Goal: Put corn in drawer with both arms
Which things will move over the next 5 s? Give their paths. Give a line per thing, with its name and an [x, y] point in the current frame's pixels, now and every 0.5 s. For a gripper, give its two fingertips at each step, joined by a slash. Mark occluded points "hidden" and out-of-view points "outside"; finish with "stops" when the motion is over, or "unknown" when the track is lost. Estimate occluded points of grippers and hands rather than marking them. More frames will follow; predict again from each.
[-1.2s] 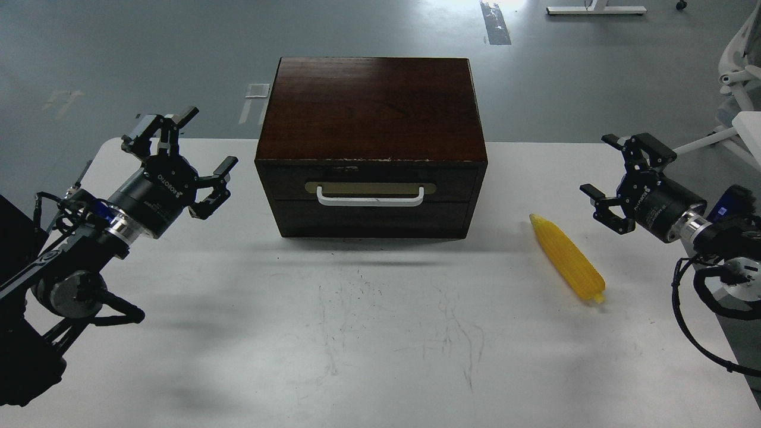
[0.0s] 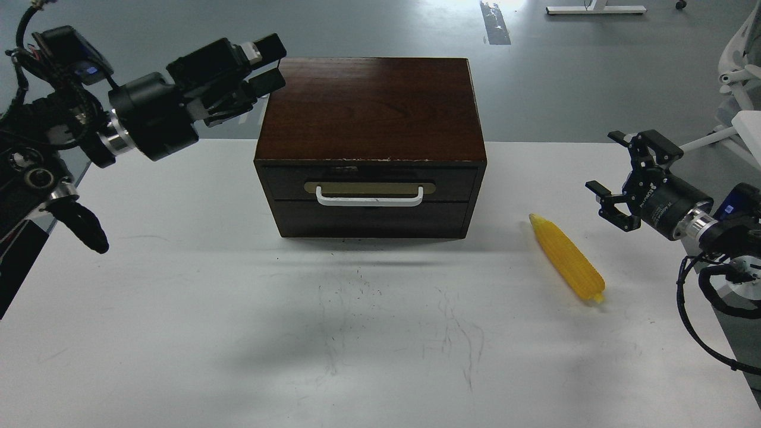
dark wooden drawer with white handle: [371, 174] [371, 174] [371, 174] [371, 174] [371, 175] [371, 188] [371, 202] [371, 210] stops
robot's left gripper: [279, 36]/[281, 67] [429, 225]/[407, 180] [412, 242]/[397, 193] [393, 241]/[379, 193] [387, 251]/[373, 203] [401, 283]/[392, 231] [393, 316]/[390, 260] [399, 293]/[397, 234] [404, 184]/[379, 172] [188, 34]/[229, 87] [163, 70]/[208, 117]
robot's right gripper: [615, 136]/[592, 182] [619, 128]/[595, 174] [633, 122]/[607, 169] [638, 121]/[611, 168] [639, 121]/[613, 168] [639, 123]/[613, 169] [639, 125]/[613, 172] [640, 125]/[613, 172] [662, 124]/[636, 172] [620, 144]/[619, 187] [579, 203]/[612, 212]

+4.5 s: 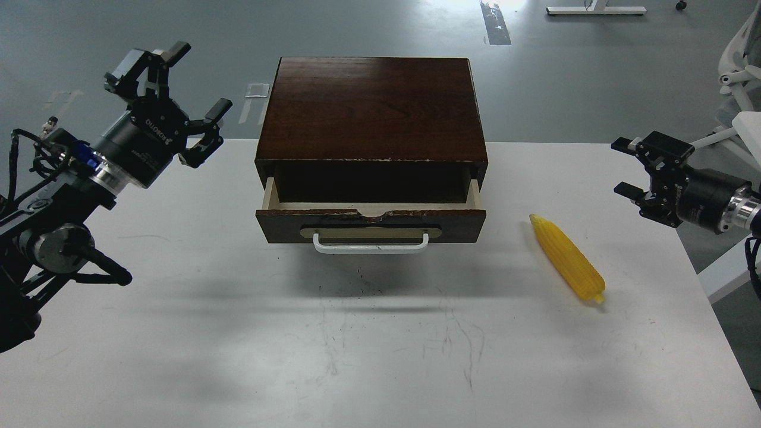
yellow corn cob: [568, 258] [568, 258] [568, 258] [570, 254] [531, 175] [451, 100] [367, 159] [368, 181] [374, 193] [380, 202] [382, 203]
robot's left gripper: [180, 39]/[223, 91] [163, 69]/[208, 117] [166, 74]/[211, 121] [166, 75]/[210, 122] [162, 70]/[208, 118] [154, 63]/[202, 111] [152, 61]/[199, 110] [151, 61]/[199, 109] [149, 60]/[197, 109] [149, 60]/[197, 109] [155, 63]/[203, 111]
robot's right gripper: [619, 145]/[619, 187] [575, 210]/[609, 217] [561, 256]/[595, 250] [572, 268]/[573, 268] [576, 178]/[576, 178] [452, 113]/[452, 113] [390, 168]/[390, 168] [390, 195]/[392, 177] [391, 205]/[395, 169] [381, 174]/[398, 127] [430, 23]/[453, 55]

